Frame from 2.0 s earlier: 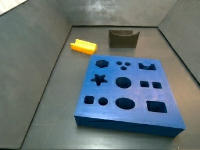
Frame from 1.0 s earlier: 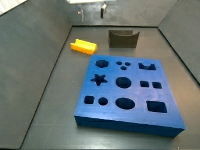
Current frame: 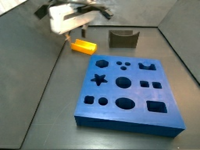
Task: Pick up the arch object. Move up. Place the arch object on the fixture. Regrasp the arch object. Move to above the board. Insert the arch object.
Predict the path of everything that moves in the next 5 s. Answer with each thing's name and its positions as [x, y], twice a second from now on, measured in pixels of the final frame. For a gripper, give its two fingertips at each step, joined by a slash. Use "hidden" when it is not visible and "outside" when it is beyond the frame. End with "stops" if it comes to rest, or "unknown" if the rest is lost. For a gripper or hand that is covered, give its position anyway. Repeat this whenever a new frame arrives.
yellow arch block: [84, 47] [84, 47] [84, 48] [84, 48] [85, 48] [85, 44] [84, 35] [84, 27] [83, 18] [83, 9] [86, 9]
gripper: [84, 38]/[71, 46] [82, 43]/[70, 51] [79, 47]/[74, 51] [79, 47]/[74, 51] [80, 46]/[74, 49] [79, 42]/[74, 46] [78, 35]/[73, 38] [78, 28]/[72, 31] [77, 17]/[70, 20] [75, 6]/[69, 9] [83, 9]/[75, 11]

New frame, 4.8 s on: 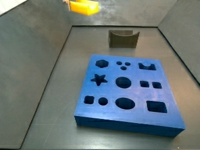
yellow arch block: [84, 7] [89, 12] [93, 15] [100, 9] [103, 6] [106, 3] [109, 0] [111, 0] [113, 0] [114, 8] [116, 16]
gripper: [80, 8]/[72, 10] [89, 11]/[80, 13] [97, 14]/[88, 15] [104, 8]/[95, 9] [107, 3]/[98, 3] [110, 2]/[101, 2] [114, 2]/[105, 1] [117, 2]/[107, 1] [119, 2]/[109, 1] [118, 9]/[109, 9] [118, 22]/[110, 22]

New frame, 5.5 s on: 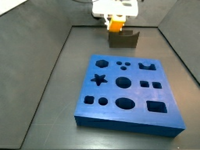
yellow arch block: [117, 23] [120, 31] stops
gripper: [119, 32]/[111, 32] [126, 32]/[108, 31] [128, 22]/[109, 22] [134, 12]/[114, 11] outside [143, 2]/outside [142, 1]/outside outside outside outside [134, 13]/[114, 12]

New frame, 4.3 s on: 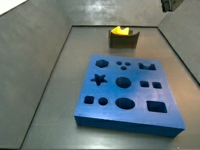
yellow arch block: [120, 31] [120, 31] [120, 31] [120, 31] [121, 31] [122, 27] [123, 15] [123, 4] hidden hidden hidden
gripper: outside [136, 7]/[115, 6] [133, 20]/[114, 19] [132, 28]/[114, 29] [132, 33]/[114, 34] [127, 28]/[119, 29] [128, 14]/[119, 14] outside outside outside outside

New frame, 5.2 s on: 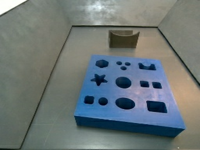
yellow arch block: hidden hidden hidden hidden hidden [128, 5] [135, 7] [142, 10] [148, 15] [151, 26] [155, 35]
gripper: outside outside outside outside outside outside outside outside [158, 5]/[141, 5] [160, 22]/[144, 22] [164, 32]/[149, 32]

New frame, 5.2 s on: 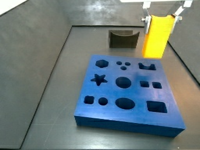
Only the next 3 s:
yellow arch block: [158, 37] [157, 43] [154, 48] [155, 50] [153, 52] [150, 56] [146, 63]
gripper: [166, 33]/[151, 33] [166, 40]/[151, 40] [161, 46]/[147, 46] [162, 47]/[148, 47] [161, 49]/[147, 49] [157, 51]/[144, 51] [151, 61]/[139, 61]

